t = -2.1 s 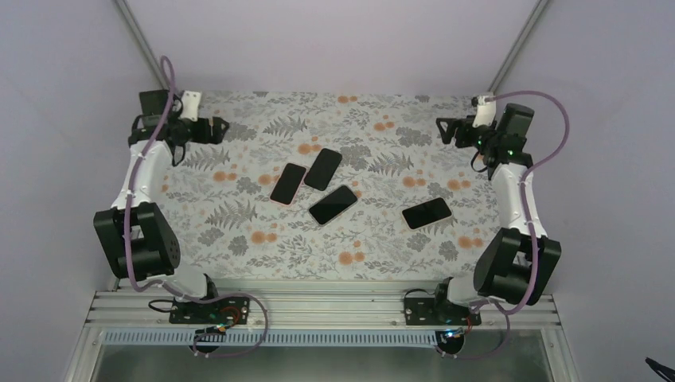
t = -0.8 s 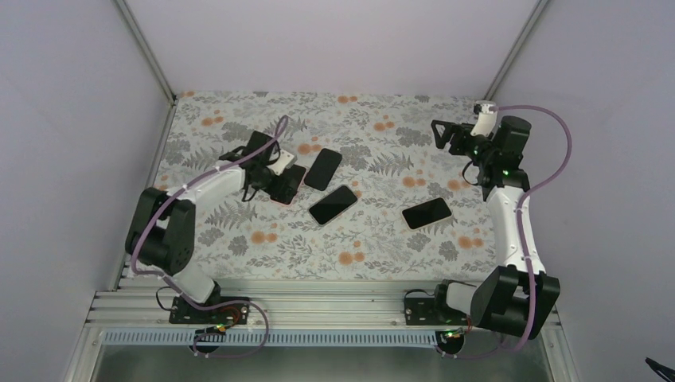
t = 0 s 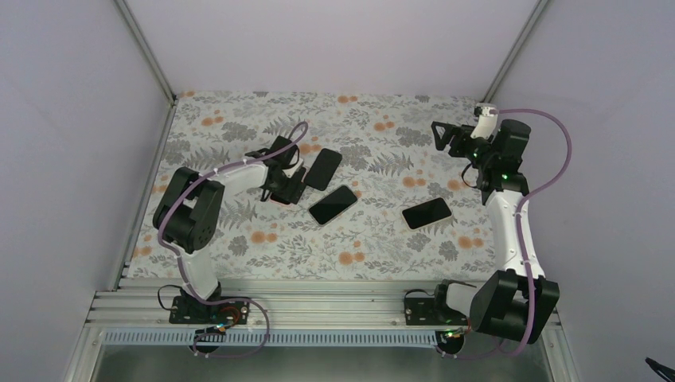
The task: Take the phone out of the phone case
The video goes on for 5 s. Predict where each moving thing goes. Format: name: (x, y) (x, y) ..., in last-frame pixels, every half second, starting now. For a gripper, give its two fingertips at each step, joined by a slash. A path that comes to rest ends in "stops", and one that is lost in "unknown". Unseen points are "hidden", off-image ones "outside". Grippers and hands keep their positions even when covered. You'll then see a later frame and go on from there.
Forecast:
blue phone with black screen: (288, 184) (288, 184) (285, 183) (286, 172) (303, 156) (324, 147) (330, 143) (335, 140) (341, 136) (345, 139) (351, 155)
pink phone case: (288, 184) (288, 184) (285, 183) (286, 172) (303, 156) (324, 147) (330, 143) (335, 140) (341, 136) (345, 139) (351, 155)
robot's left gripper: (273, 182)/(299, 196) (277, 179)/(302, 191) (276, 179)/(298, 189) (269, 161)/(293, 172) (292, 142)/(316, 156) (310, 137)/(334, 154) (317, 133)/(342, 150) (315, 130)/(346, 151) (306, 122)/(333, 142) (309, 146)/(320, 177) (316, 166)/(316, 194)
robot's right gripper: (433, 124)/(461, 127) (434, 122)/(460, 126) (425, 121)/(450, 124) (397, 116)/(419, 117) (352, 130)/(369, 130) (338, 134)/(351, 134) (337, 137)/(341, 138) (338, 137)/(339, 137) (351, 130)/(351, 130) (355, 133)/(355, 132) (364, 150)/(363, 148)

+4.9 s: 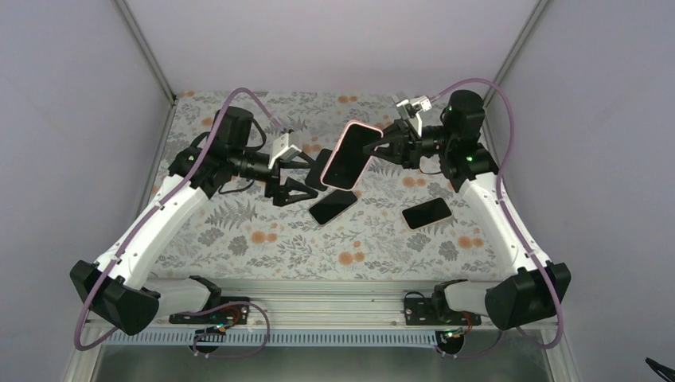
blue phone with black screen: (351, 155) (351, 155) (350, 154) (351, 152) (352, 150) (352, 151) (349, 154) (344, 161) (337, 170) (334, 170) (331, 168)
pink phone case: (351, 155) (351, 155) (350, 154) (351, 152) (352, 150) (352, 151) (349, 154) (344, 161) (337, 170) (334, 170) (331, 168)
robot's left gripper: (315, 164)/(316, 194) (317, 170)/(316, 190) (321, 170)/(321, 183) (322, 171)/(322, 179) (322, 171)/(322, 175) (321, 169)/(322, 172) (321, 170)/(322, 173) (322, 171)/(324, 175) (324, 173)/(325, 178) (325, 176)/(325, 179) (323, 169)/(323, 171)
robot's right gripper: (363, 148)/(363, 146) (364, 148)/(363, 146) (362, 147)/(361, 145) (362, 145)/(362, 144) (363, 144)/(362, 142) (362, 145)/(362, 143) (359, 149)/(359, 147) (353, 156)/(353, 154) (346, 163)/(345, 162) (340, 168)/(339, 167) (333, 169)/(330, 165)

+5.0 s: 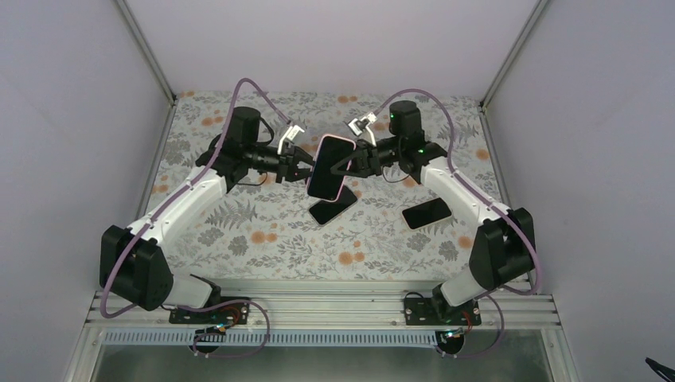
blue phone with black screen: (331, 168) (322, 157) (324, 158) (326, 158) (323, 146) (316, 128) (305, 120) (296, 121) (291, 126) stops
pink phone case: (331, 168) (322, 157) (324, 158) (326, 158) (323, 146) (316, 128) (305, 120) (296, 121) (291, 126) stops
robot's left gripper: (323, 168)/(323, 170) (315, 160)/(315, 161) (317, 161)/(318, 163) (319, 162)/(320, 166) (320, 154)/(320, 155) (311, 131)/(312, 131) (298, 129)/(300, 127) (292, 129)/(294, 128) (290, 133)/(291, 132) stops
robot's right gripper: (332, 170)/(328, 166) (335, 154)/(333, 151) (333, 150)/(333, 149) (334, 151)/(333, 151) (333, 133)/(332, 130) (339, 107)/(357, 94) (314, 124)/(337, 107) (294, 134)/(315, 115) (292, 143)/(312, 125) (293, 147)/(315, 127) (296, 141)/(312, 124)

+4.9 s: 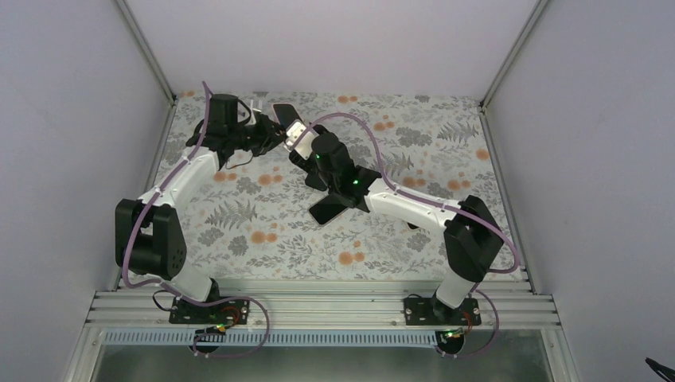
blue phone with black screen: (292, 126) (293, 125) (293, 125) (291, 123) (289, 121) (297, 112) (347, 65) (350, 70) (338, 92) (335, 99) (332, 106)
pink phone case: (292, 126) (293, 125) (292, 126) (290, 126) (287, 125) (286, 125) (287, 133) (270, 136) (248, 137) stops
robot's left gripper: (289, 134)/(291, 132) (291, 133)/(292, 132) (290, 136)/(291, 134) (289, 132)/(290, 130) (288, 130)/(290, 128) (289, 130)/(291, 129) (283, 145)/(285, 143) (258, 139)/(260, 139) (240, 145)/(242, 145) stops
robot's right gripper: (296, 142)/(313, 124) (299, 136)/(302, 133) (301, 135)/(302, 134) (301, 130)/(302, 128) (303, 126)/(304, 124) (306, 125)/(307, 124) (365, 79)/(367, 78) (362, 87)/(363, 86) (351, 102)/(352, 101) (345, 112)/(347, 111) (343, 115)/(345, 114)

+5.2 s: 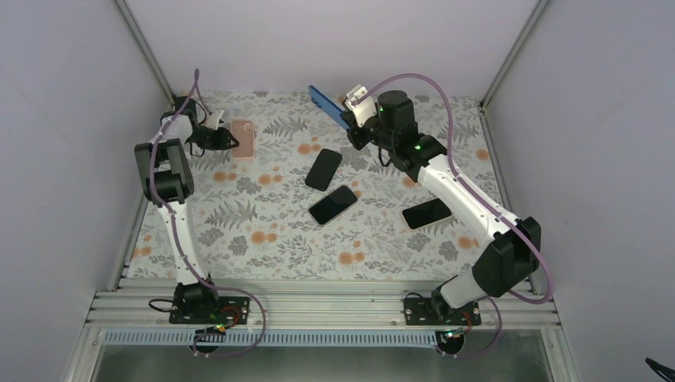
blue phone with black screen: (330, 109) (330, 110) (330, 110) (329, 111) (328, 112) (329, 108) (326, 79) (316, 70) (304, 81) (298, 86) (293, 90)
pink phone case: (243, 138) (244, 138) (250, 138) (254, 138) stops
robot's left gripper: (233, 145)/(238, 145) (233, 141)/(239, 142) (242, 143)/(248, 144) (241, 140)/(249, 141) (245, 137)/(253, 138) (242, 137)/(258, 139) (229, 84)/(254, 89) (243, 69)/(258, 69) (270, 82)/(279, 78) (282, 90)/(288, 86) (289, 92)/(291, 90)
robot's right gripper: (343, 115)/(344, 114) (342, 116)/(344, 115) (342, 117)/(343, 116) (341, 119)/(343, 118) (341, 119)/(342, 118) (342, 118)/(343, 117) (344, 89)/(345, 88) (326, 84)/(327, 82) (309, 104)/(310, 103) (305, 107)/(306, 107) (297, 117)/(297, 116)

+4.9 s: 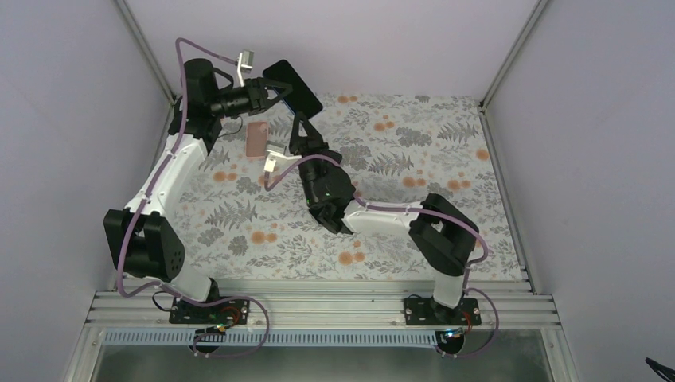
blue phone with black screen: (293, 90) (288, 94) (263, 110) (259, 151) (253, 183) (253, 185) (255, 182) (258, 183) stops
robot's left gripper: (288, 91)/(291, 88) (287, 95)/(287, 94) (263, 107)/(264, 107) (259, 153)/(260, 153) (251, 185)/(253, 185) (252, 179)/(253, 179) (252, 180)/(255, 179) (251, 180)/(255, 179) (247, 178)/(254, 177) (240, 169)/(263, 177) (247, 174)/(271, 184)
robot's right gripper: (298, 115)/(298, 114) (294, 124)/(299, 116) (302, 134)/(316, 114) (308, 157)/(323, 126) (309, 162)/(324, 131) stops

